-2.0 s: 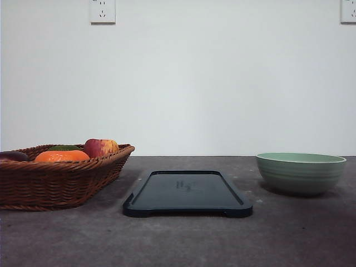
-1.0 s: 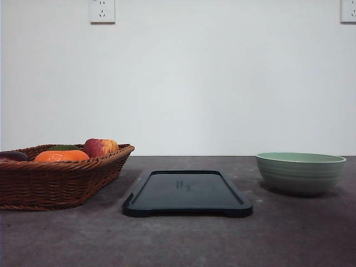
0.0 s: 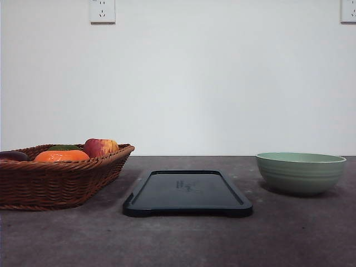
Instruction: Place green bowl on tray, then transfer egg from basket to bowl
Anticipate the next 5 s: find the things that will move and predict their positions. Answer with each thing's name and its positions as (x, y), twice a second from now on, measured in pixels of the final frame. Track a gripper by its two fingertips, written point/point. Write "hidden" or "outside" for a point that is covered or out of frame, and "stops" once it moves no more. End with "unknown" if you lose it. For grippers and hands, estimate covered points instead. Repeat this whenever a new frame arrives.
green bowl: (301, 174) (301, 174) (301, 174) (301, 174) (301, 174) (305, 172) (274, 138) (198, 129) (180, 161) (181, 169) (181, 171)
robot's right gripper: outside (351, 108)/(354, 109) (342, 100)/outside (338, 90)/outside (325, 145)/(348, 148) (340, 177)/(340, 177) (326, 130)/(326, 130) (219, 120)/(219, 120) (207, 161)/(207, 161) (201, 161)/(214, 164) (190, 101)/(202, 104)

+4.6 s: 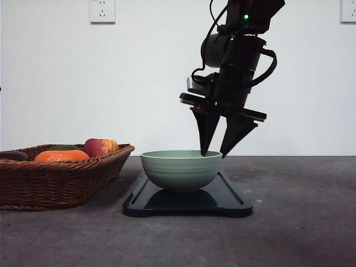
brown egg: hidden hidden hidden hidden hidden hidden hidden hidden hidden (63, 114) (131, 85)
robot's left gripper: outside outside outside outside outside/(20, 94) (58, 125)/(78, 120) (61, 163)/(82, 161) (62, 175)/(81, 174) (64, 175)/(76, 174) (66, 119)/(78, 118) (145, 69)/(155, 65)
robot's right gripper: (200, 158)/(213, 161) (191, 102)/(203, 105) (234, 108)/(248, 111) (310, 94)/(325, 96) (330, 93)/(347, 94) (330, 93)/(347, 94) (330, 93)/(347, 94) (330, 93)/(347, 94) (329, 91)/(346, 93) stops

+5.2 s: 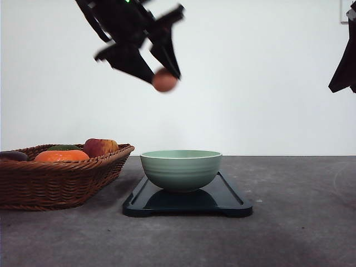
brown egg: (165, 80) (177, 141) (182, 162) (182, 164) hidden hidden hidden hidden hidden hidden hidden
robot's left gripper: (168, 82)/(179, 78) (186, 158)/(197, 157) (186, 169)/(197, 168) (187, 171)/(198, 169) (182, 177)/(202, 175) (185, 144)/(204, 141) (133, 103)/(150, 98) (38, 113)/(59, 109) (2, 118)/(9, 116) (4, 120)/(4, 120) outside
robot's right gripper: (328, 90)/(345, 91) (328, 89)/(345, 90) (328, 89)/(345, 90) (328, 89)/(344, 90) (327, 88)/(344, 89) (327, 88)/(344, 89) (326, 86)/(343, 87) (326, 86)/(342, 87) (332, 90)/(340, 91) (335, 91)/(337, 91) (335, 91)/(337, 91)

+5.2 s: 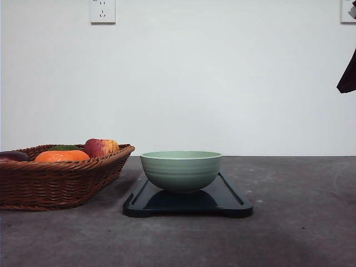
robot's right gripper: (335, 91)/(337, 91) (335, 91)/(336, 91) (335, 91)/(336, 91) (347, 87)/(348, 87) outside outside stops

